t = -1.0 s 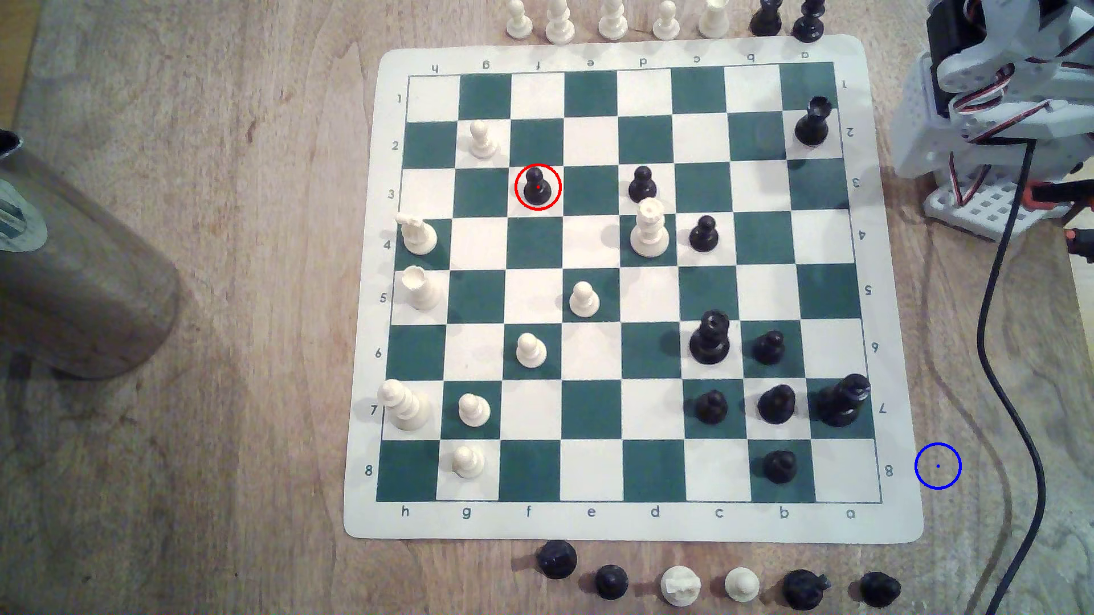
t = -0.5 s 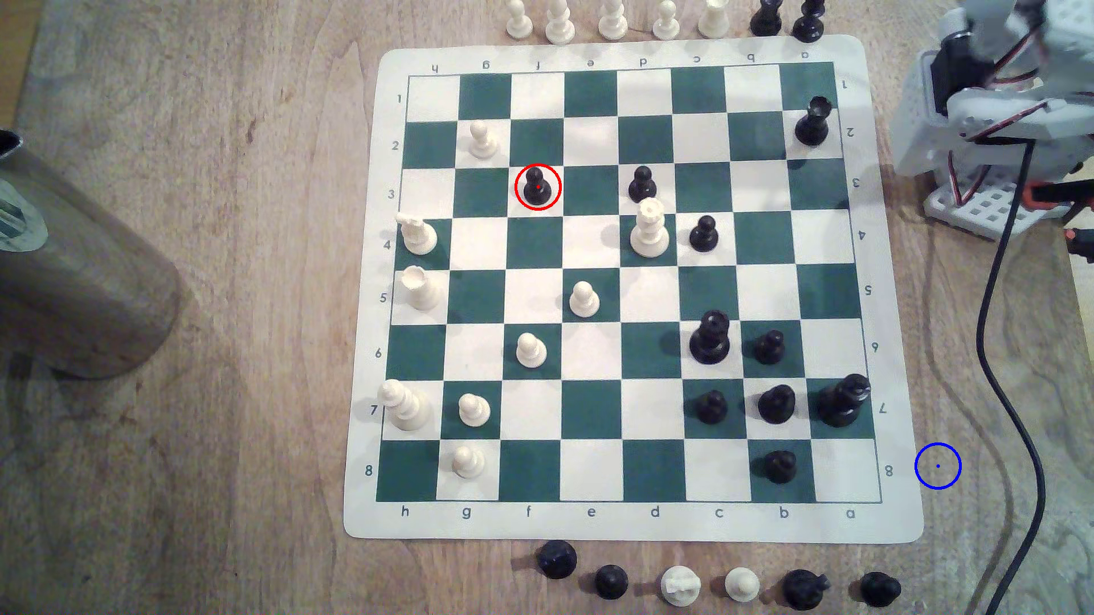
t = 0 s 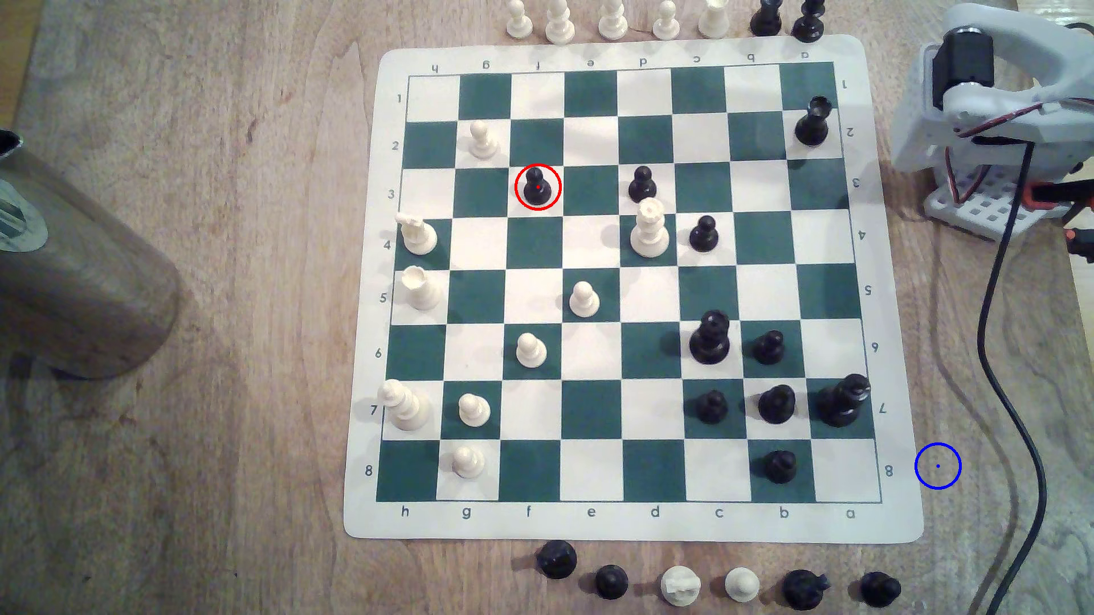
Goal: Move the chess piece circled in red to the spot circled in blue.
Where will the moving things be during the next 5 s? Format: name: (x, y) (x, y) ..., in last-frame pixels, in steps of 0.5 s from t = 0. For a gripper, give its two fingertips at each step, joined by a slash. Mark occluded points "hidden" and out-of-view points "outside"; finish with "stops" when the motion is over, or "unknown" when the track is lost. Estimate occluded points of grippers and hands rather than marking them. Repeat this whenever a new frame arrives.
black pawn: (537, 186) (537, 186) (537, 186) (537, 186) (537, 186) hidden hidden hidden (538, 188) (540, 188) (588, 162)
gripper: outside (648, 72)/(645, 33) (556, 141)/(558, 113) (527, 168)/(533, 138) (524, 179)/(530, 151) (521, 184)/(527, 160) (528, 190)/(532, 172) (528, 199)/(531, 183) (528, 200)/(531, 184) (524, 199)/(526, 190) (523, 169)/(525, 161)

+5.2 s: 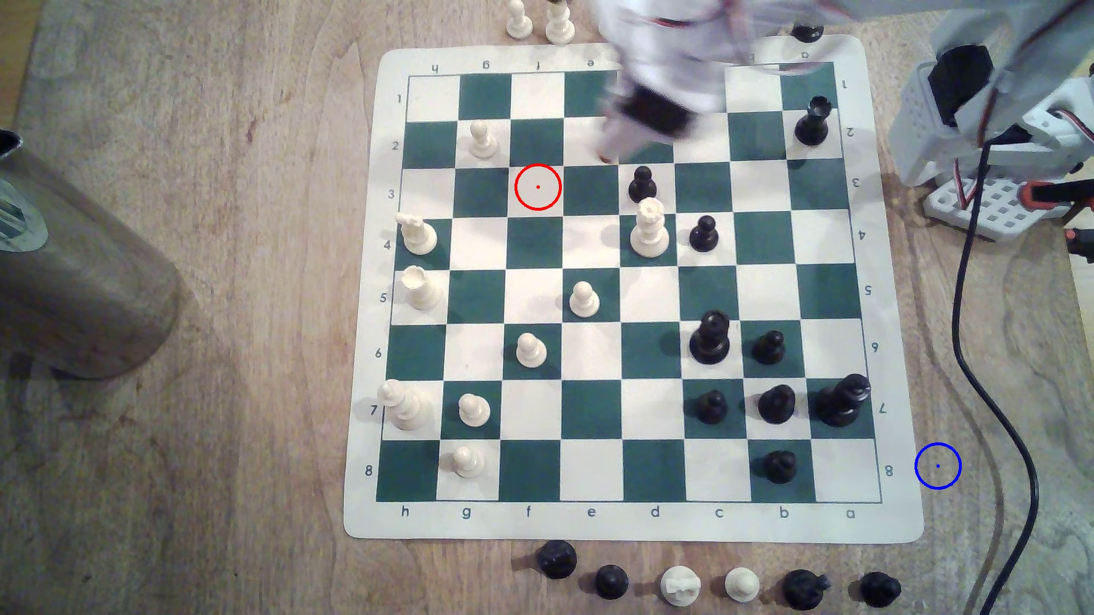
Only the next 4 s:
black pawn: (612, 149) (815, 251) (958, 382) (998, 448) (987, 462) (975, 477) hidden hidden hidden
gripper: (570, 154)/(571, 145) (801, 256)/(796, 247) (992, 380)/(981, 376) (1009, 489)/(997, 487) (978, 502)/(967, 499) (985, 488)/(975, 486) (981, 494)/(970, 492) (965, 484)/(939, 477) (944, 459)/(884, 439)

